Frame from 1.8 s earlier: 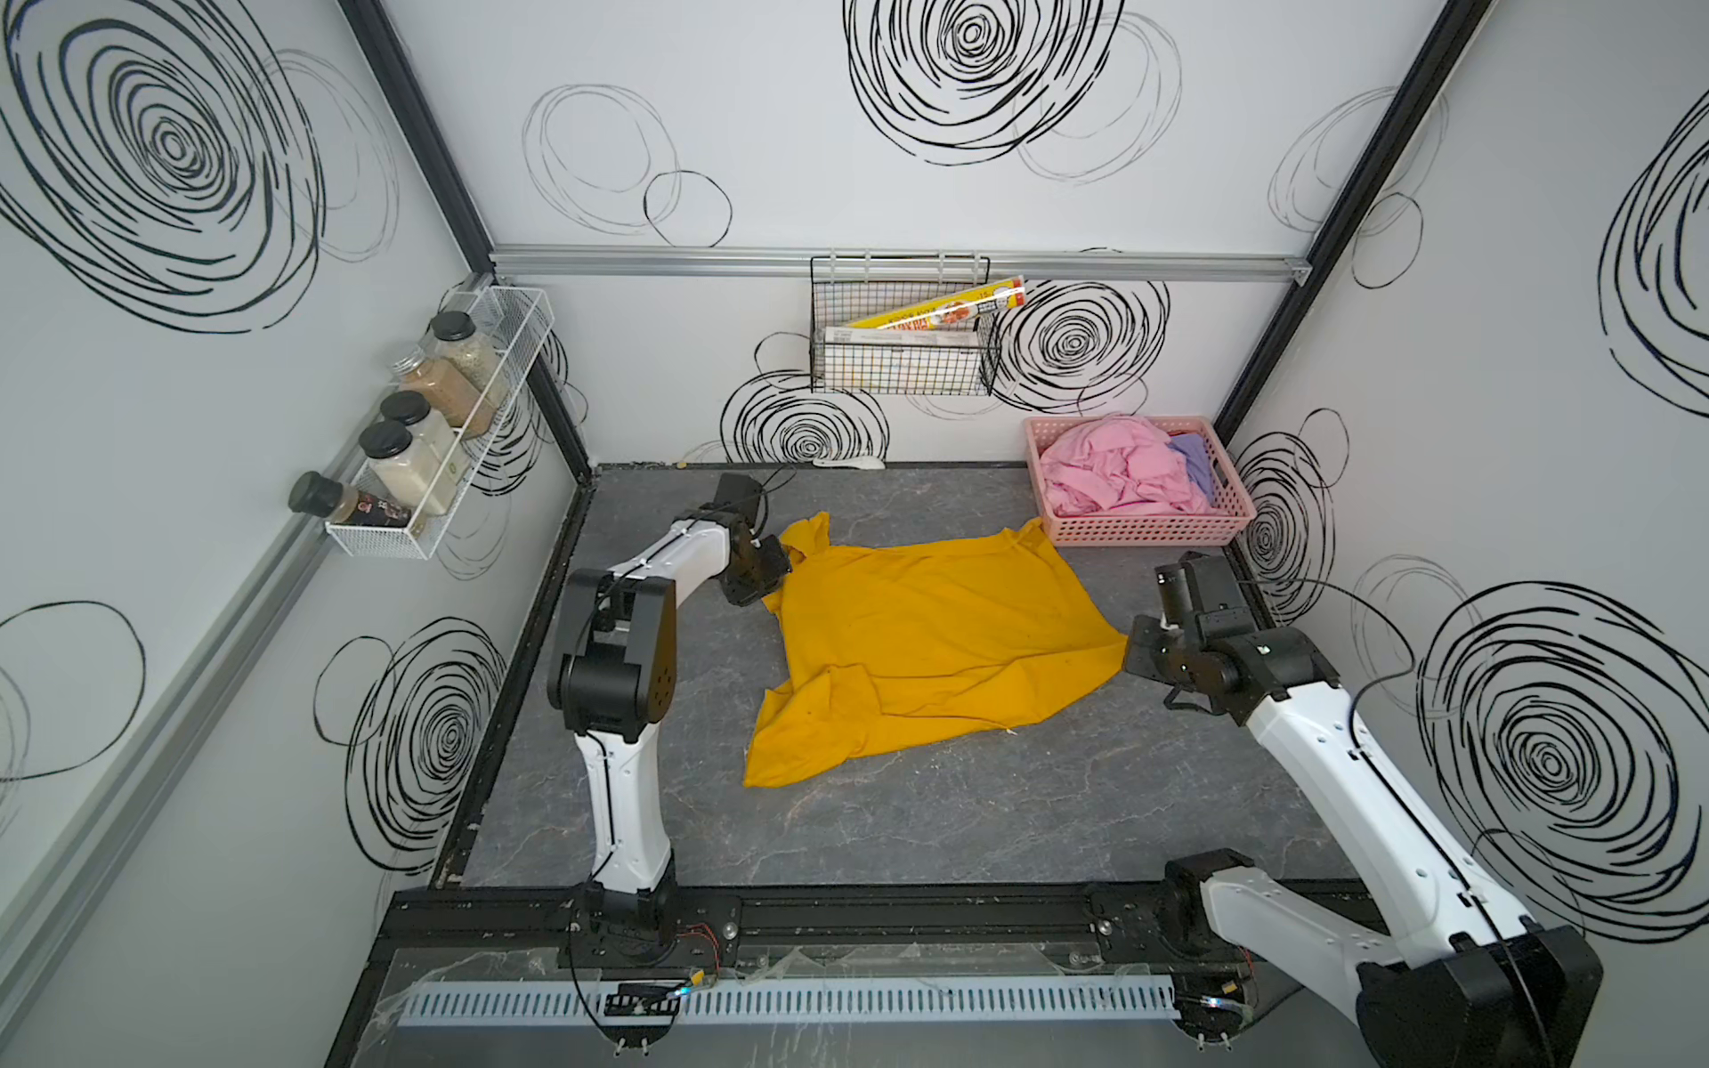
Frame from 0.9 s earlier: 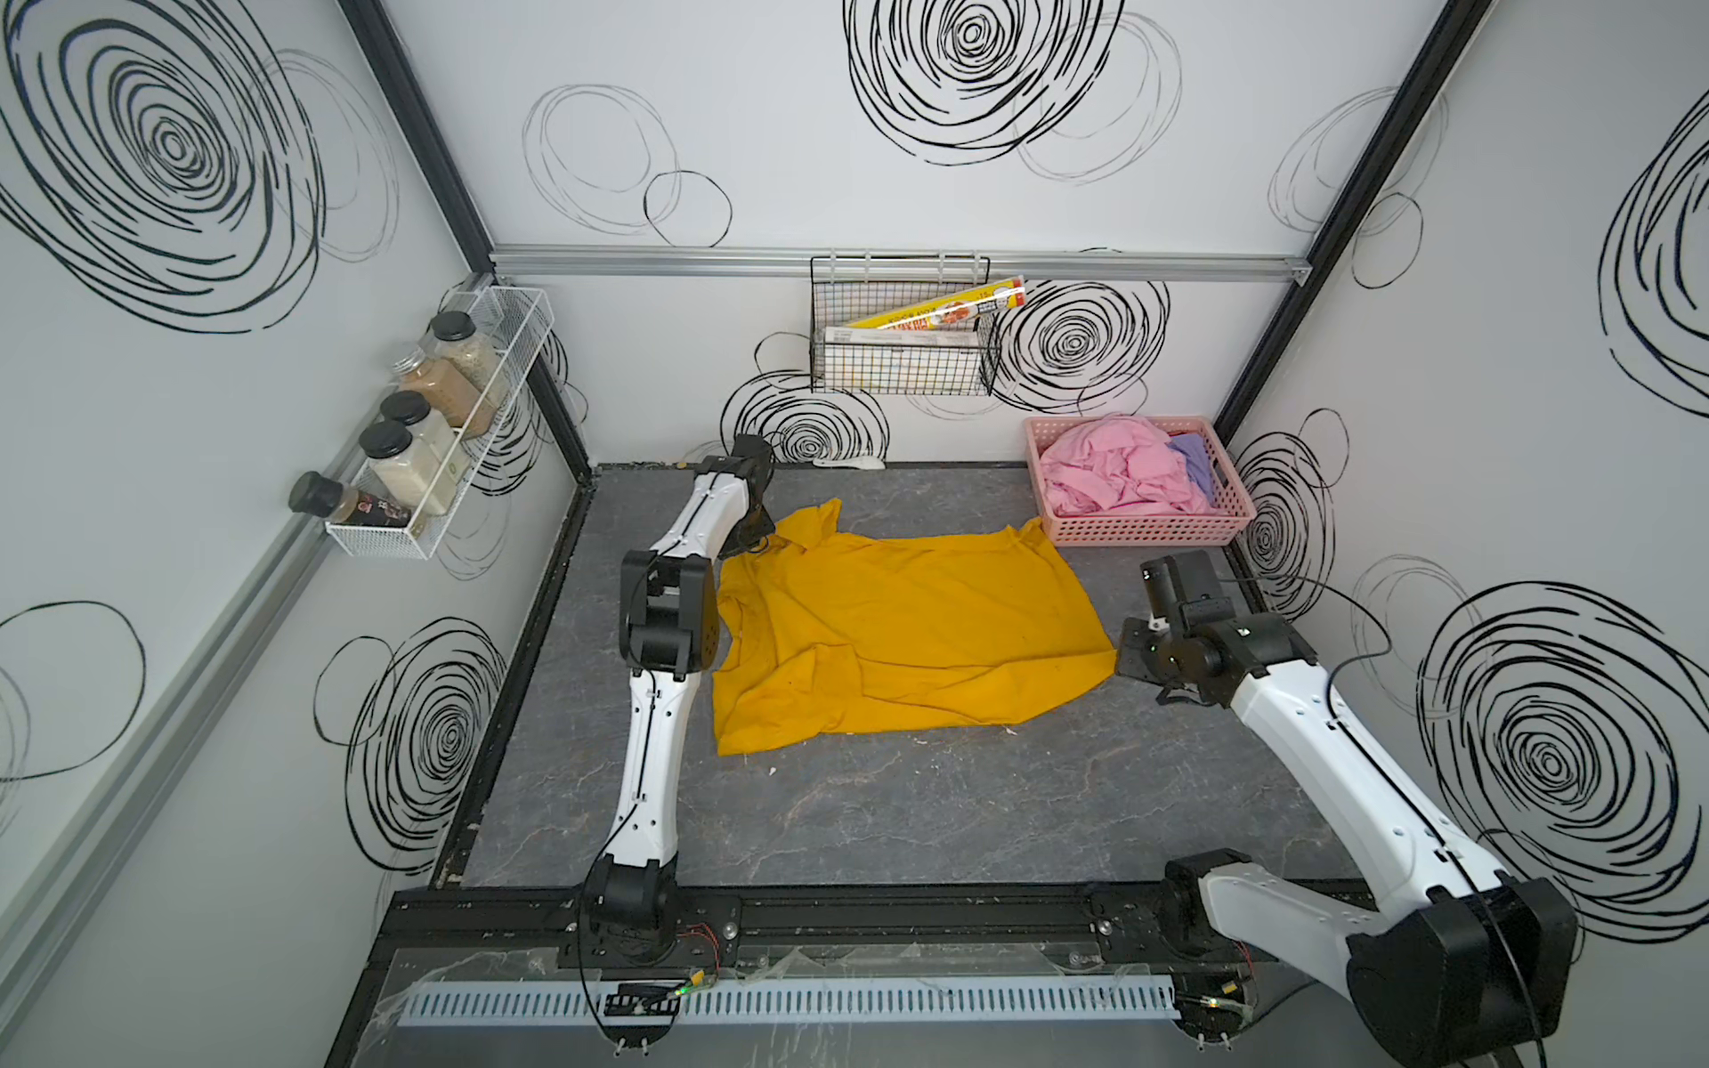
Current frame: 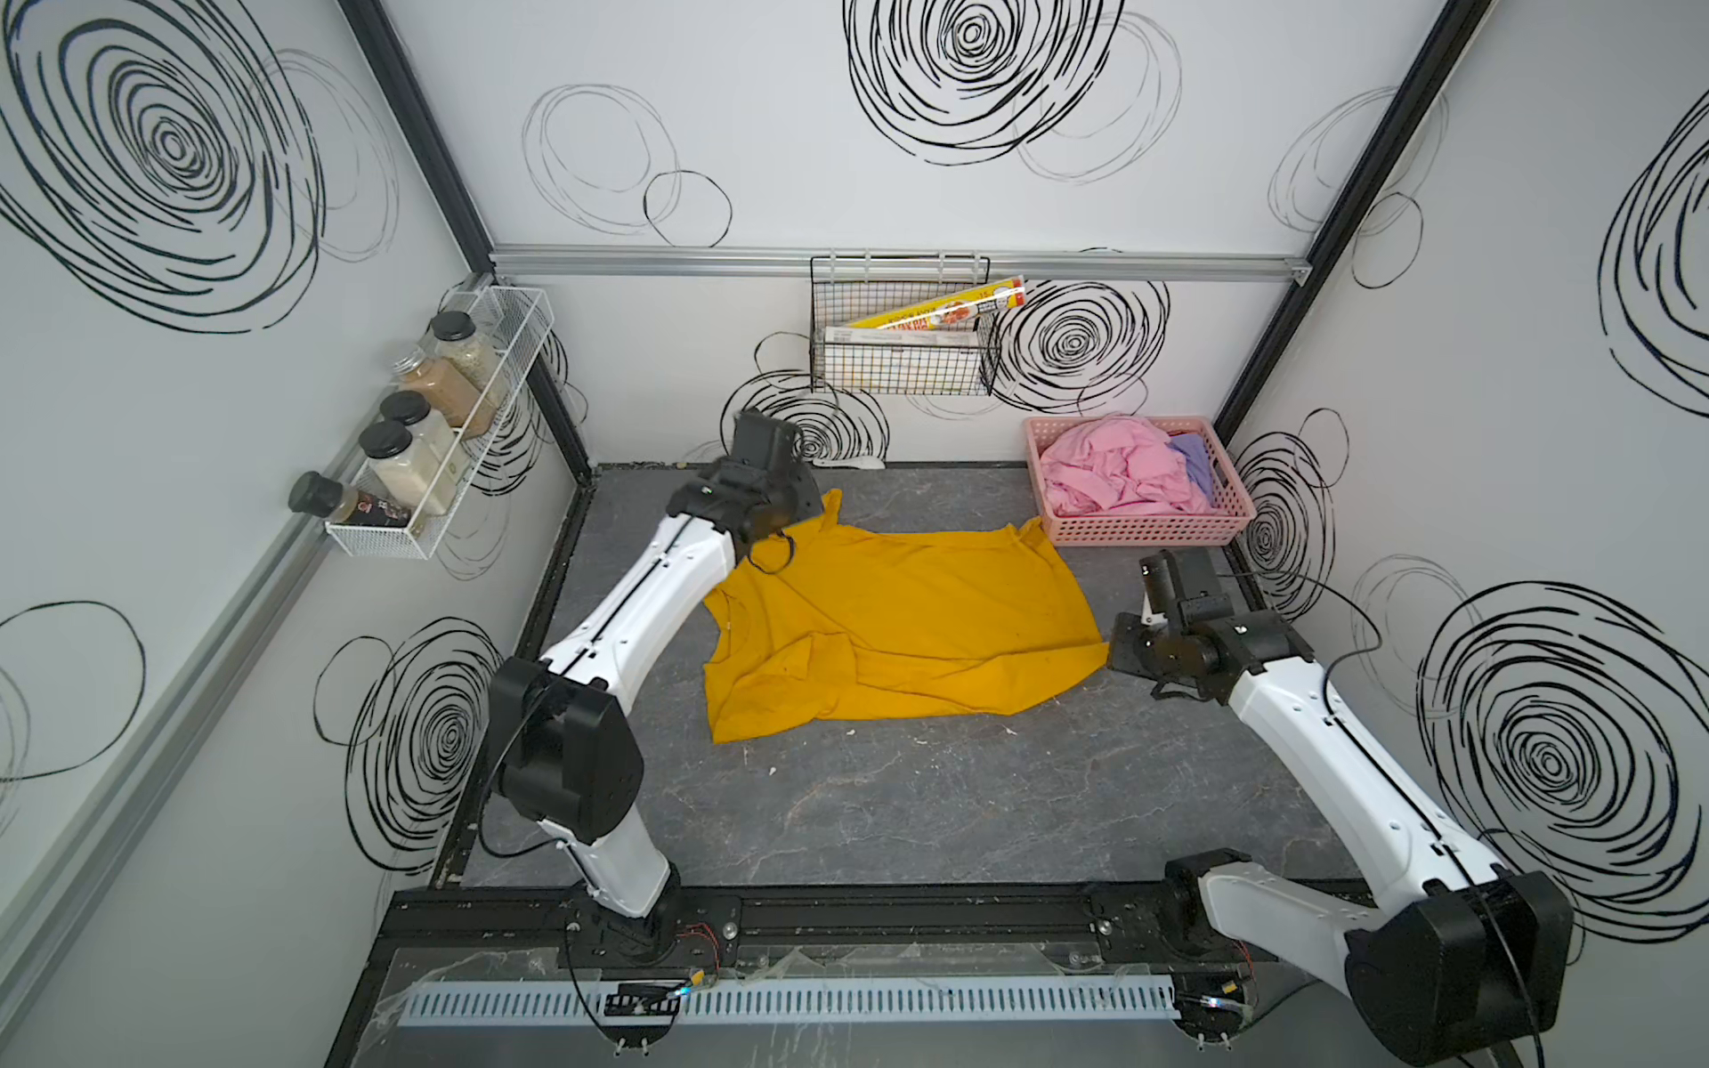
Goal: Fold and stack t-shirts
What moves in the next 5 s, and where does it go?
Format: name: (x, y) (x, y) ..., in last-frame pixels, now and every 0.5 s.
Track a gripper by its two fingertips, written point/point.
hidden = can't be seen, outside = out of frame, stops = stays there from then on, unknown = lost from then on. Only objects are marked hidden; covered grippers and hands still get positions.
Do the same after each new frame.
left gripper: (774, 534)/(798, 523) (809, 670)/(830, 670) (813, 677)/(830, 677) (817, 683)/(828, 683) (817, 677)/(828, 677) (823, 777)/(833, 777) (768, 761)/(779, 761) (751, 699)/(762, 698) (753, 650)/(764, 648) (758, 625)/(769, 622) (756, 611)/(766, 609)
right gripper: (1108, 641)/(1108, 651) (1106, 646)/(1106, 657) (1108, 649)/(1108, 659) (1108, 649)/(1108, 659) (1109, 648)/(1109, 659) (1116, 643)/(1116, 654) (1122, 639)/(1122, 650) (1112, 632)/(1113, 643) (1095, 623)/(1097, 634) (1071, 606)/(1079, 611) (1063, 609)/(1071, 614)

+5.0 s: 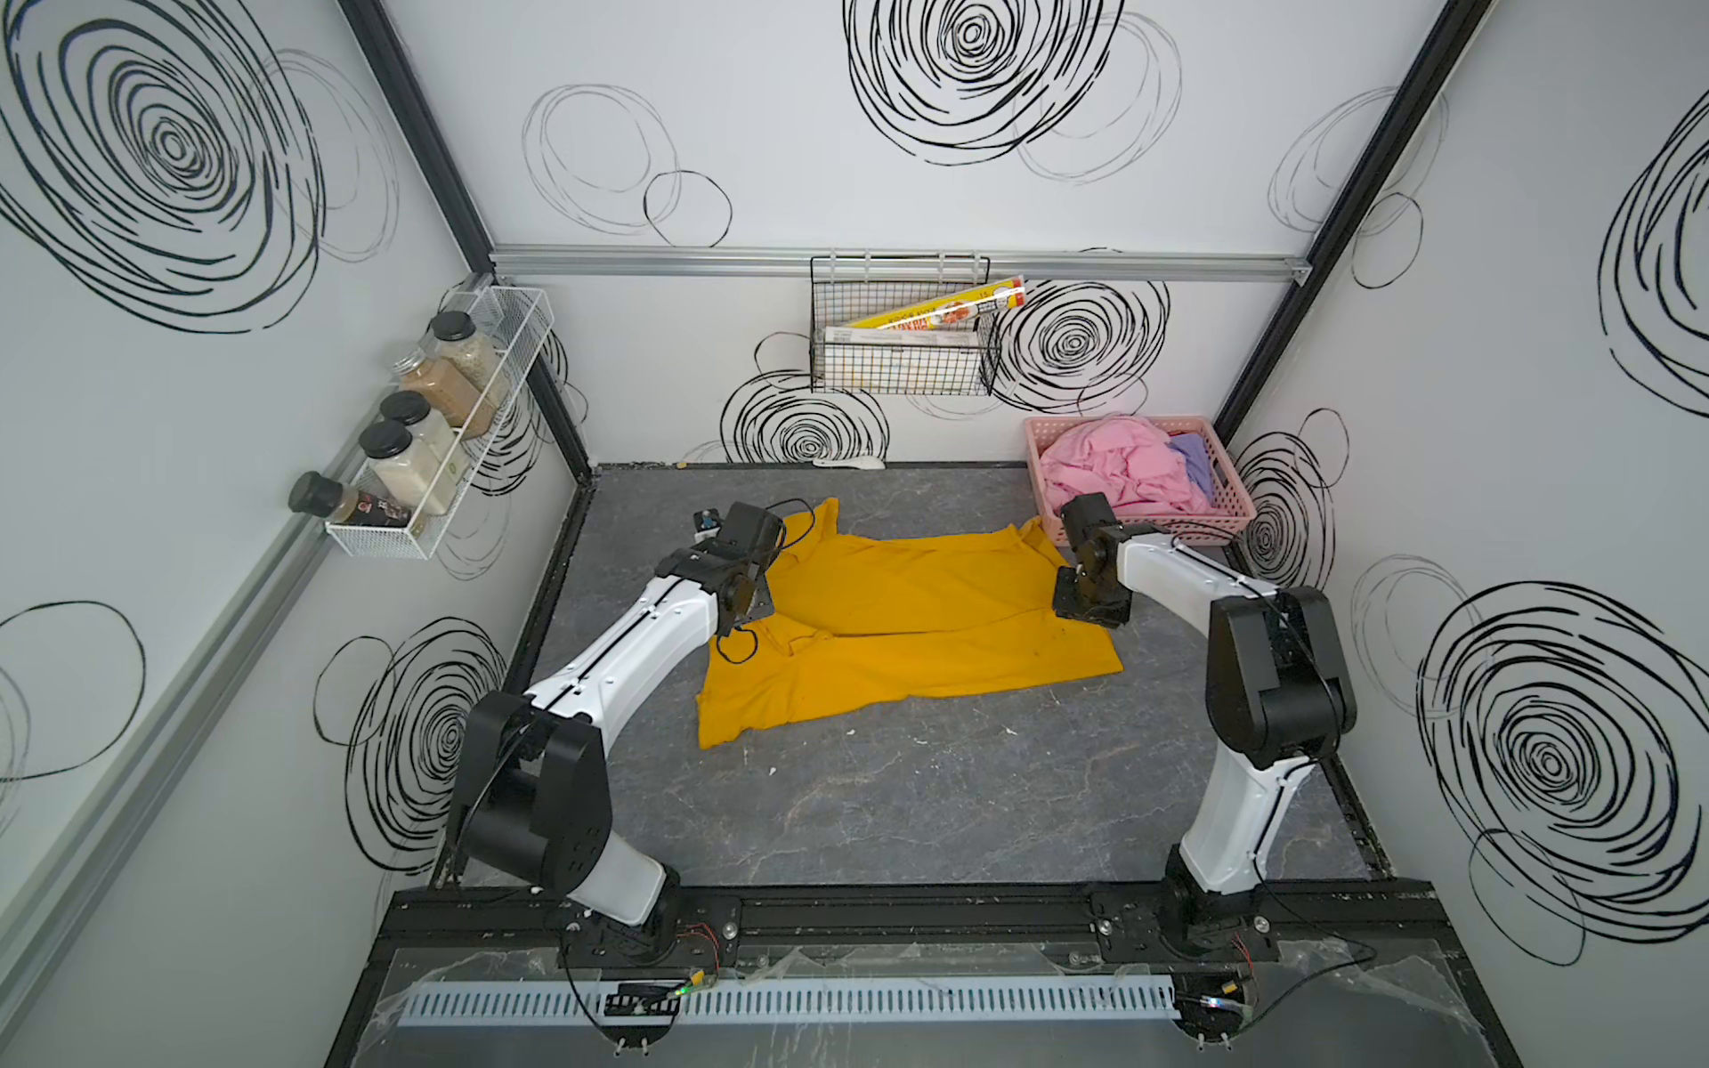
left gripper: (756, 611)/(766, 609) (764, 598)/(774, 593) (735, 600)/(754, 593) (752, 640)/(779, 627) (766, 650)/(796, 634) (777, 630)/(800, 617) (791, 590)/(803, 584) (809, 582)/(829, 577) (710, 673)/(740, 654) (697, 651)/(708, 643) (676, 651)/(686, 643)

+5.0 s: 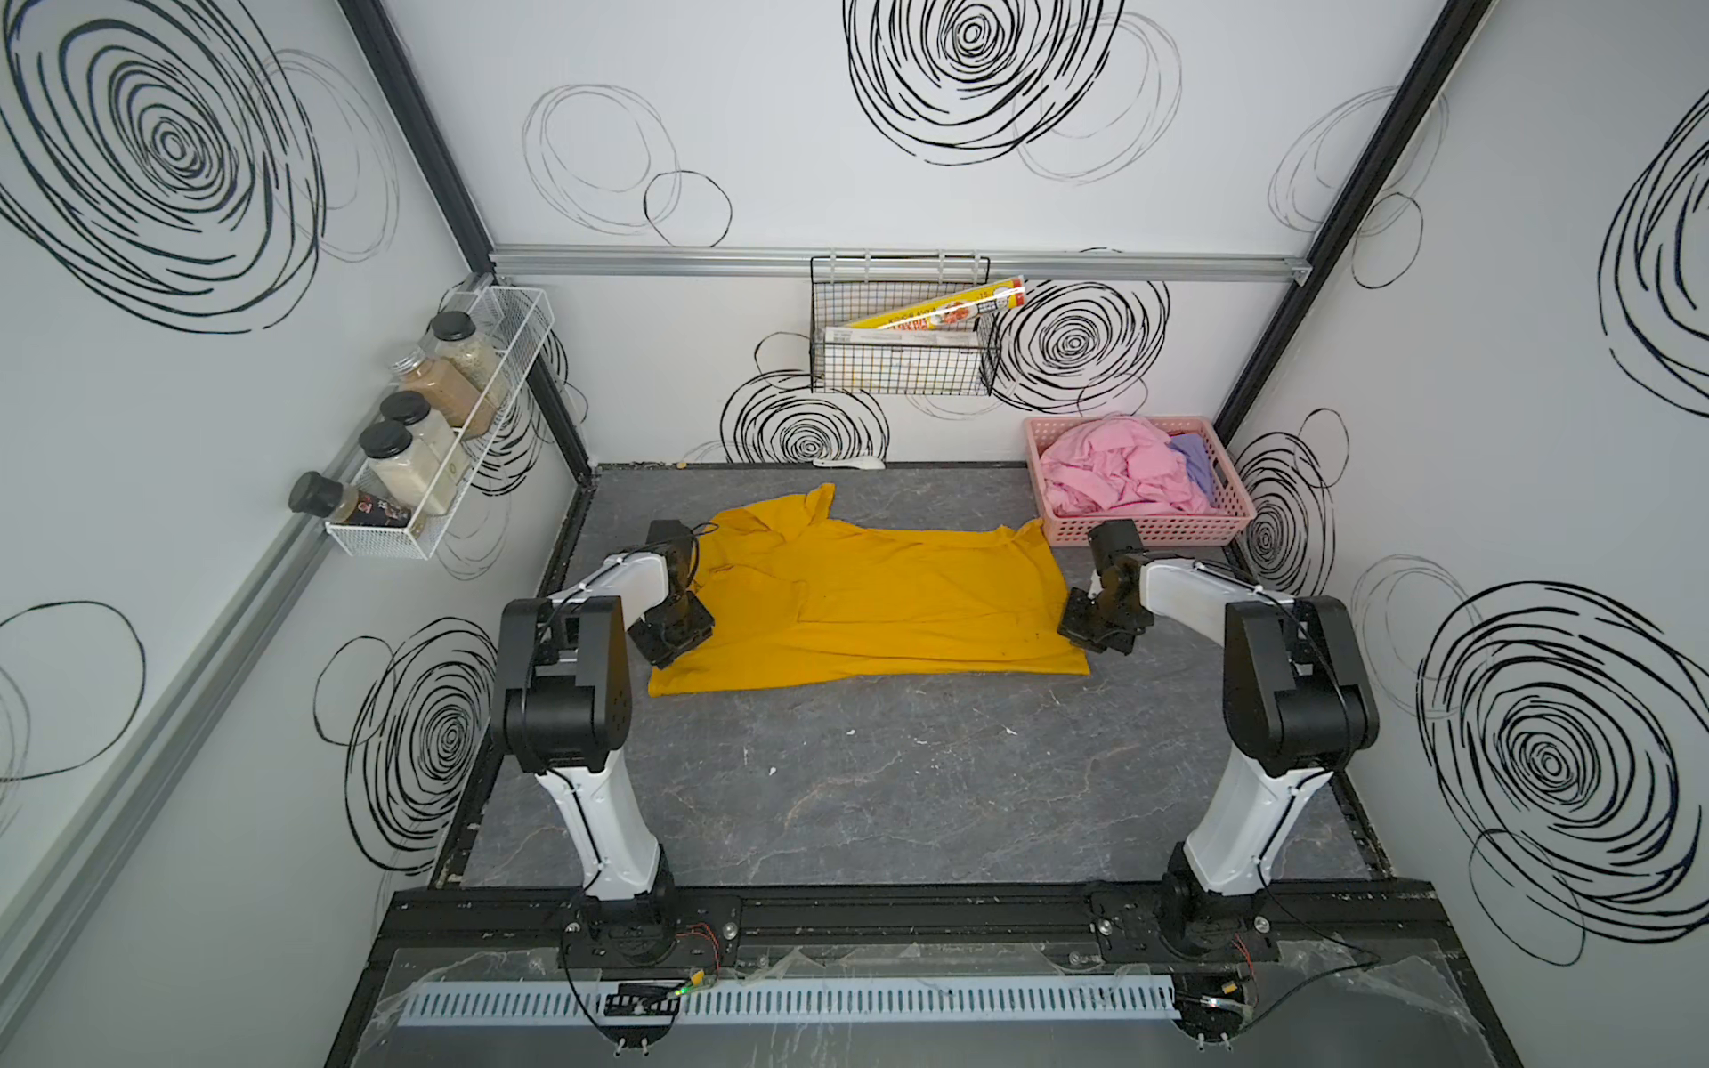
yellow t-shirt: (868, 595) (860, 601) (860, 601) (860, 601) (857, 643) (854, 684) stops
left gripper: (676, 651)/(686, 643) (676, 627)/(702, 611) (708, 638)/(745, 617) (718, 659)/(737, 651) (729, 716)/(742, 710) (724, 742)/(746, 730) (726, 660)/(763, 633) (732, 637)/(766, 608) (737, 613)/(764, 587) (731, 578)/(752, 559) (718, 567)/(736, 551)
right gripper: (1068, 630)/(1076, 638) (1092, 582)/(1119, 595) (1041, 606)/(1071, 619) (1049, 651)/(1063, 659) (1060, 686)/(1071, 692) (1067, 680)/(1088, 692) (1046, 603)/(1076, 618) (1025, 563)/(1057, 578) (1017, 543)/(1048, 556) stops

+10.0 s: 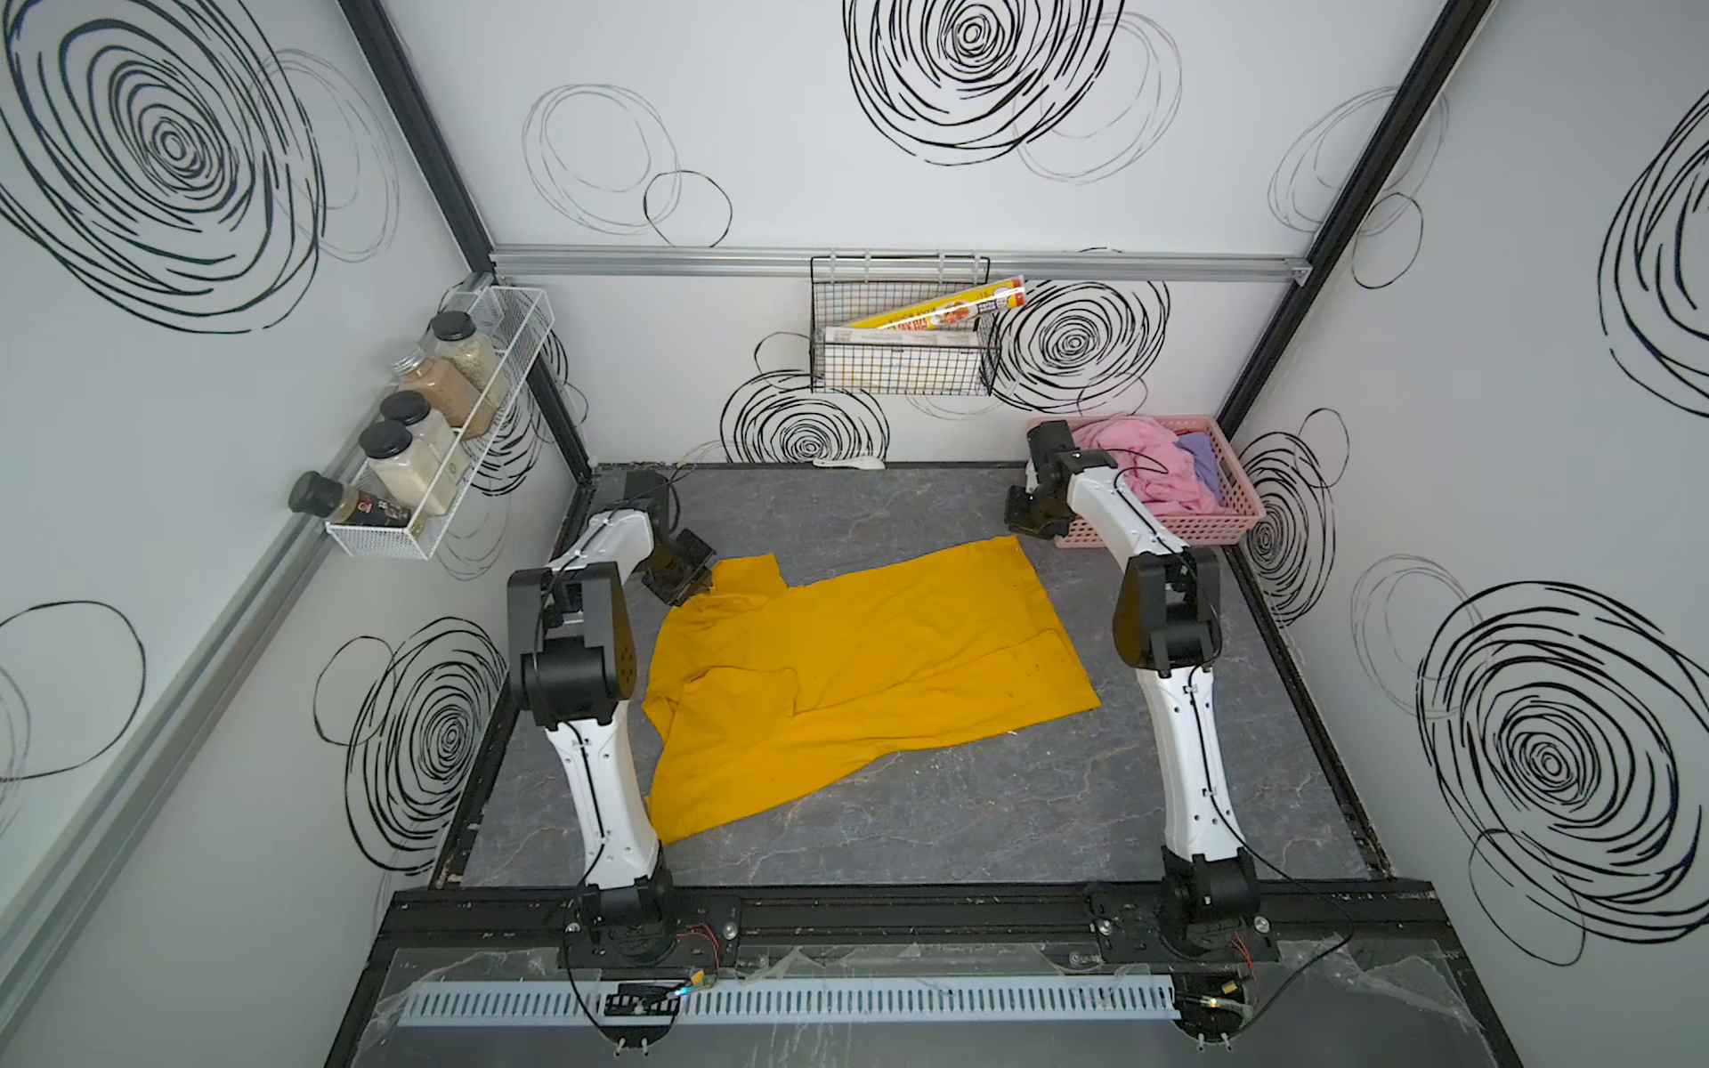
left gripper: (689, 587)/(705, 571) (681, 593)/(697, 577) (681, 593)/(697, 577) (681, 593)/(697, 577) (686, 596)/(701, 582) (695, 602)/(709, 590) (698, 611)/(711, 601) (692, 625)/(705, 615) (686, 653)/(696, 645) (692, 725)/(703, 716) (678, 730)/(696, 718)
right gripper: (1012, 529)/(1036, 537) (1012, 529)/(1036, 537) (999, 534)/(1022, 541) (985, 540)/(1007, 546) (995, 543)/(1014, 548) (1021, 544)/(1036, 549) (1032, 540)/(1045, 546) (1025, 534)/(1038, 539) (1035, 555)/(1048, 560) (1042, 598)/(1056, 603) (1044, 611)/(1059, 614)

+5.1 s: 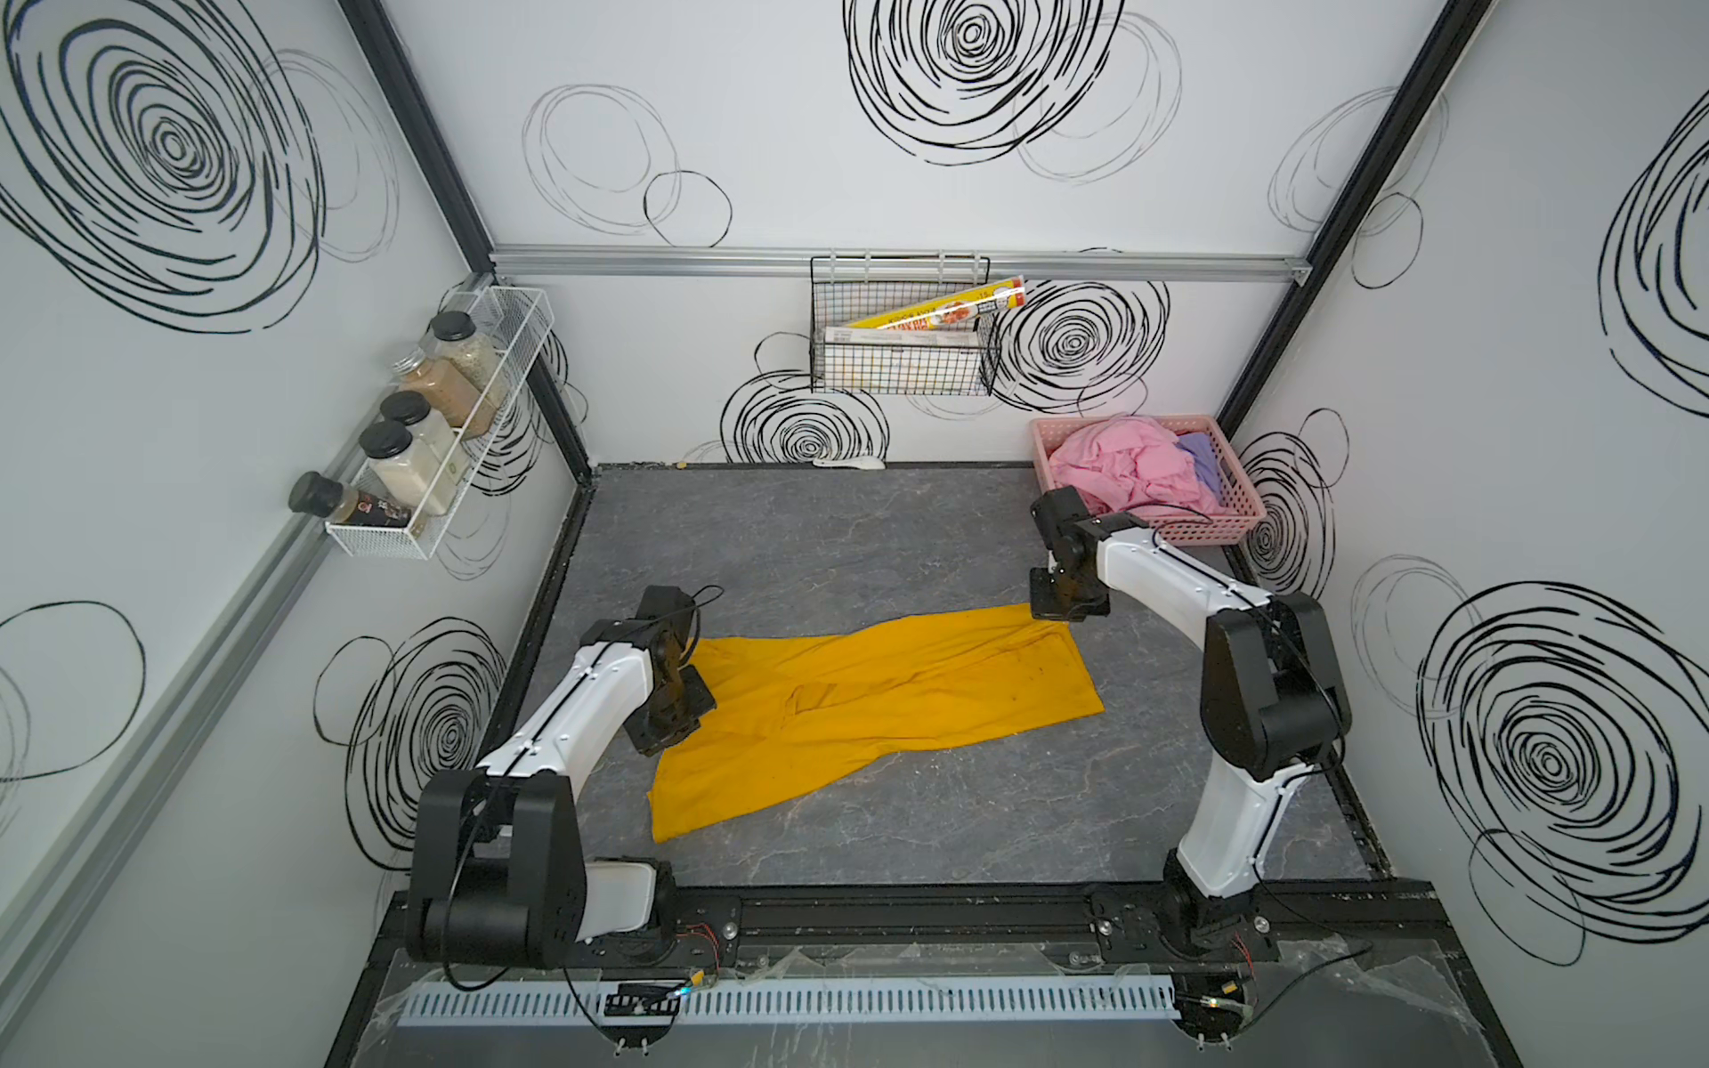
left gripper: (676, 732)/(694, 718) (678, 732)/(700, 718) (678, 732)/(700, 718) (673, 729)/(694, 716) (673, 729)/(694, 716) (671, 727)/(694, 712) (671, 725)/(700, 705) (669, 709)/(700, 687) (677, 687)/(705, 666) (679, 670)/(705, 650) (681, 659)/(705, 641)
right gripper: (1044, 614)/(1060, 617) (1039, 635)/(1071, 643) (1033, 587)/(1065, 593) (1025, 603)/(1055, 609) (1036, 609)/(1060, 614) (1038, 603)/(1062, 606) (1038, 601)/(1062, 603) (1006, 605)/(1033, 607) (927, 630)/(958, 633) (842, 677)/(868, 686) (780, 718)/(806, 734)

